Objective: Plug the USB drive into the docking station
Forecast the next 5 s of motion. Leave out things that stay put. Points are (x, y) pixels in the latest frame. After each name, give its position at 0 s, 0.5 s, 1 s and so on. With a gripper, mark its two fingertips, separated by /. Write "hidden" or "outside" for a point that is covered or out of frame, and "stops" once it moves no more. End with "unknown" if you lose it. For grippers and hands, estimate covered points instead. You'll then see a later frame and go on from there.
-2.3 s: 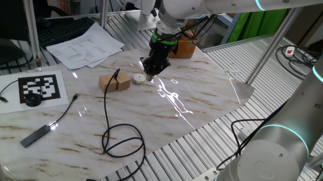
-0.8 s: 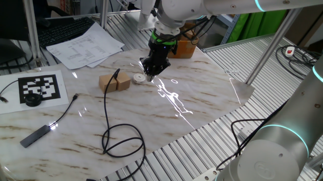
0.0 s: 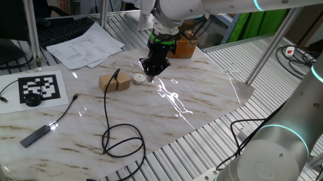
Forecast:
gripper: (149, 81)/(149, 81) (149, 80)/(149, 80) (149, 81)/(149, 81) (149, 80)/(149, 80) (149, 80)/(149, 80) (149, 80)/(149, 80) (149, 80)/(149, 80) (146, 79)/(150, 79) (136, 73)/(140, 73) (131, 68)/(135, 68) (124, 59)/(129, 59)

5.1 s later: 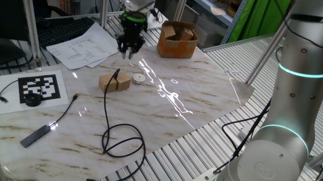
gripper: (123, 57)/(128, 57) (122, 61)/(126, 61) (119, 62)/(123, 63) (117, 65)/(121, 66) (116, 68)/(120, 68) (115, 70)/(119, 70) stops

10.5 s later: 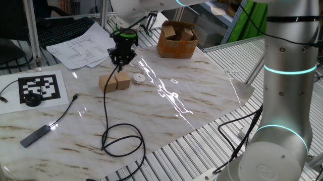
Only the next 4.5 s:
gripper: (118, 70)/(120, 70) (119, 69)/(121, 68) (125, 66)/(127, 66) (129, 64)/(130, 64) (132, 63)/(133, 63) (134, 65)/(136, 65) (136, 68)/(137, 67) (138, 71)/(140, 71) stops

